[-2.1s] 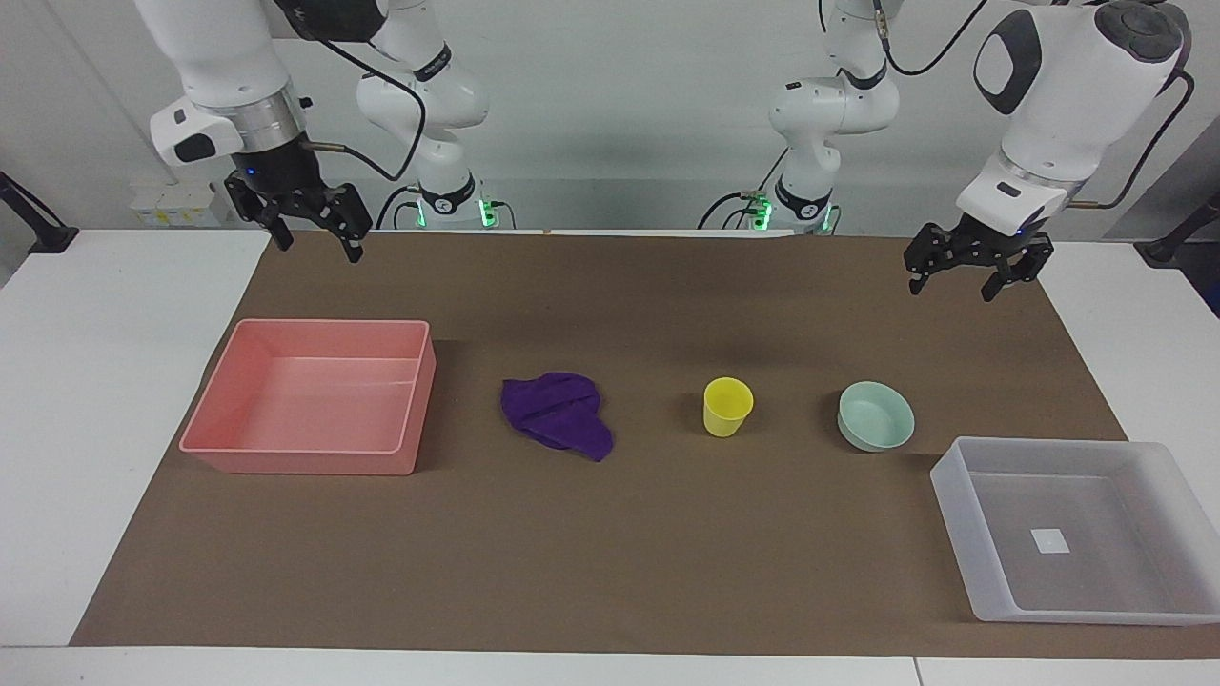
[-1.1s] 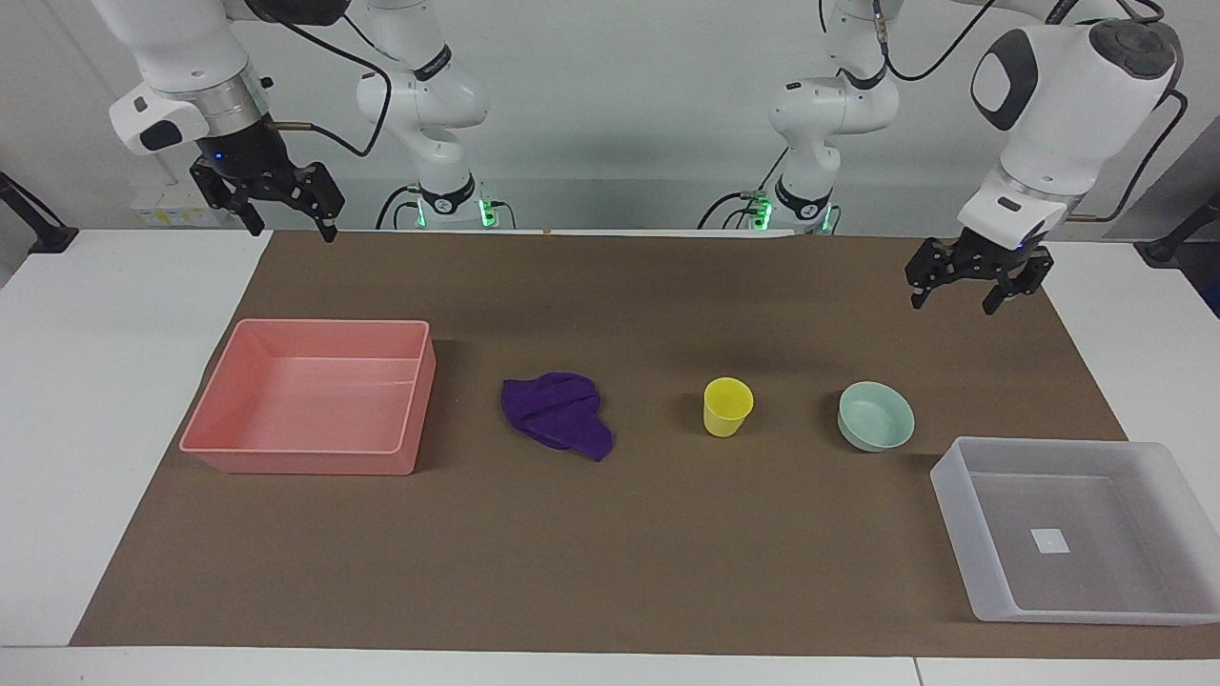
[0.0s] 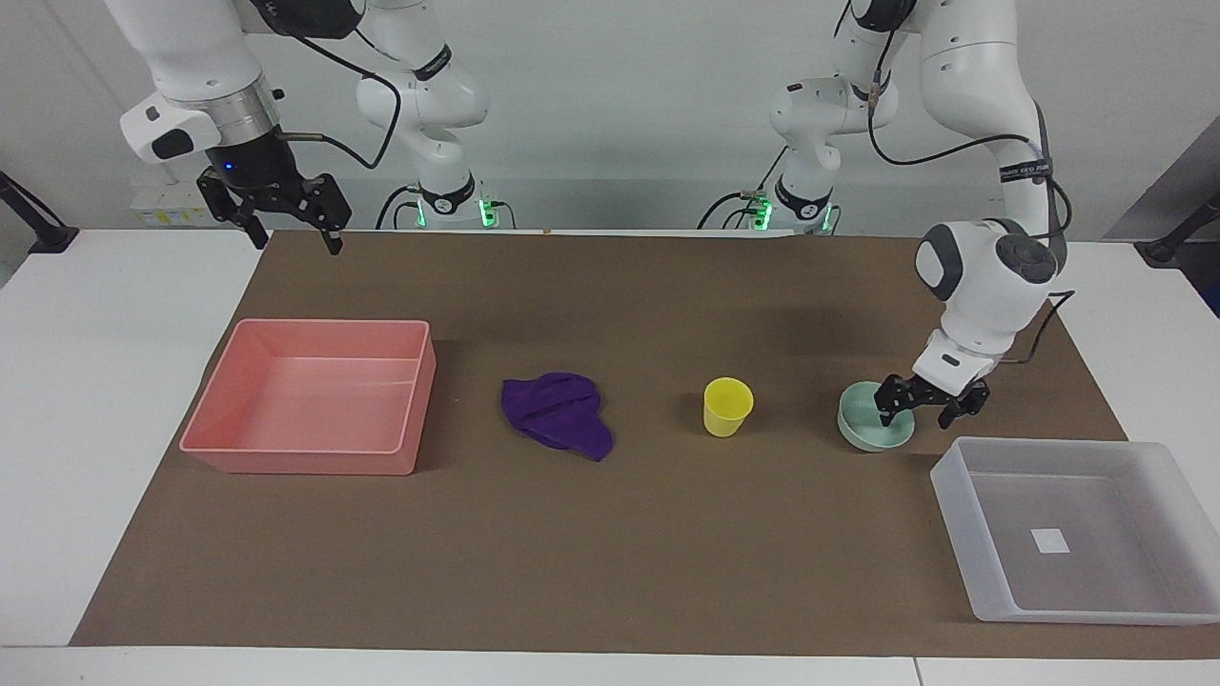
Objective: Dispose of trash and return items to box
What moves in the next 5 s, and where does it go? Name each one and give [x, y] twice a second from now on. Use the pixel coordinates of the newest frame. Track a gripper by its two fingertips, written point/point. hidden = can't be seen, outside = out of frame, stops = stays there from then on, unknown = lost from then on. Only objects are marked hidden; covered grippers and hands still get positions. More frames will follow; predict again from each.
purple cloth: [559, 414] [559, 414] [559, 414] [559, 415] [559, 416] [559, 414] [557, 396] [511, 369] [438, 347] [346, 342] [292, 368]
pale green bowl: [875, 415] [875, 415] [894, 415] [946, 425] [1010, 478] [1062, 541] [1089, 543] [1072, 549] stops
robot's left gripper: [887, 426]/[940, 428] [885, 436]/[916, 437] [915, 425]/[918, 425] [965, 423]/[967, 423] [1055, 492]/[1058, 492] [1092, 547]/[1094, 547] [1117, 543]/[1119, 542] [1104, 545]/[1115, 543] [1102, 540]/[1140, 533] [1008, 468]/[1076, 467] [845, 419]/[909, 422]
robot's right gripper: [266, 245]/[335, 251] [357, 327]/[424, 324] [441, 397]/[502, 390] [509, 422]/[564, 413] [541, 427]/[592, 416] [554, 425]/[582, 419] [559, 398]/[565, 397] [514, 367]/[520, 367] [441, 336]/[448, 336] [342, 339]/[349, 339] [271, 366]/[278, 366]

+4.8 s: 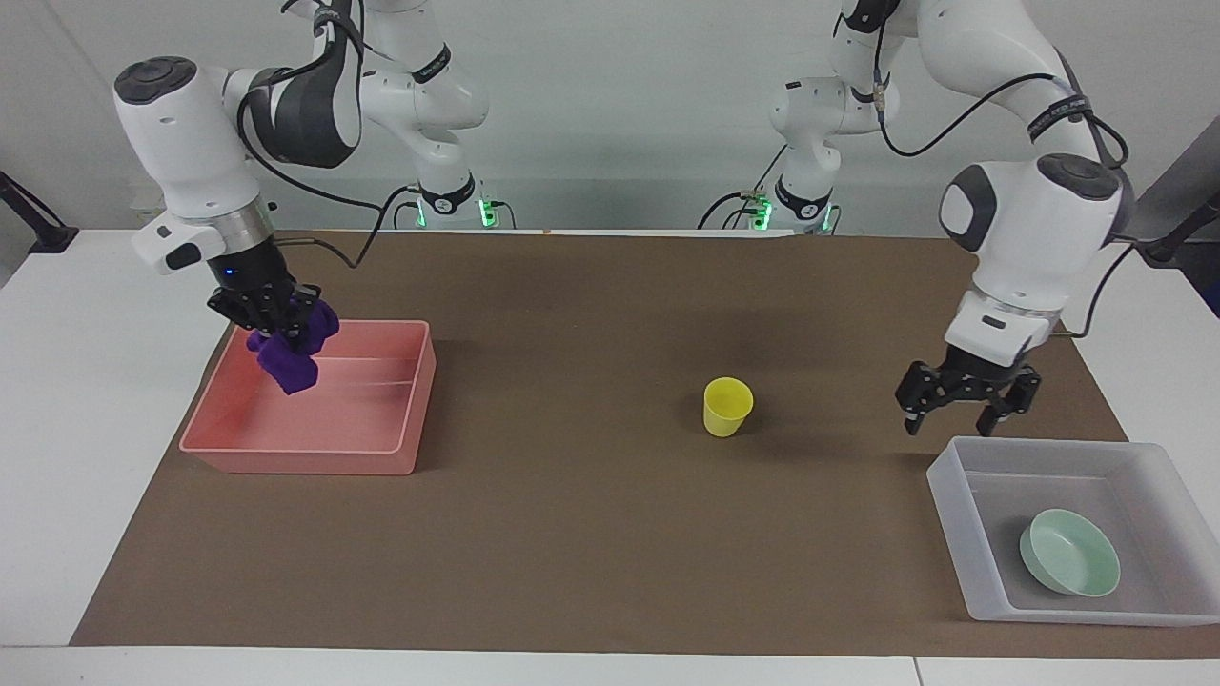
purple cloth: [292, 347] [292, 392] [318, 401] [337, 408] stops
yellow cup: [726, 406] [726, 406] [726, 406] [735, 408] [807, 417] [966, 455] [1050, 513] [1089, 542] [1083, 543] stops
robot's left gripper: [912, 430]/[978, 431] [780, 408]/[840, 413] [730, 402]/[783, 411] [745, 420]/[754, 421] [822, 423]/[824, 423] [997, 454]/[999, 454] [1114, 521]/[1116, 520] [1118, 543]/[1120, 543] [1099, 539]/[1106, 537] [1087, 523]/[1140, 513] [978, 421]/[1046, 421]
robot's right gripper: [284, 348]/[292, 348] [286, 393]/[293, 393] [319, 408]/[326, 408] [321, 406]/[344, 405] [307, 398]/[363, 401] [309, 358]/[368, 366] [270, 280]/[333, 291] [243, 231]/[310, 239] [252, 240]/[320, 245] [258, 234]/[325, 239] [267, 232]/[335, 237]

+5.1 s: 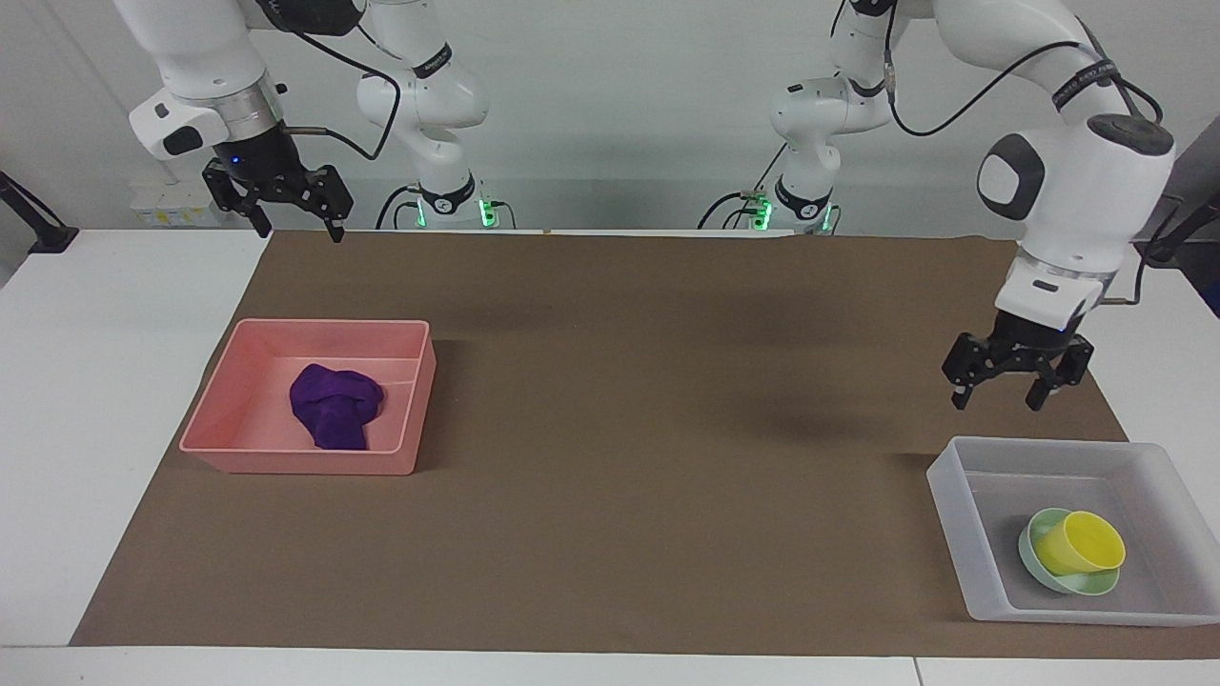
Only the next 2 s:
robot's left gripper: [964, 405]/[1033, 405] [942, 314]/[1012, 315] [941, 293]/[1011, 295] [942, 266]/[1012, 269] [947, 253]/[1015, 257]

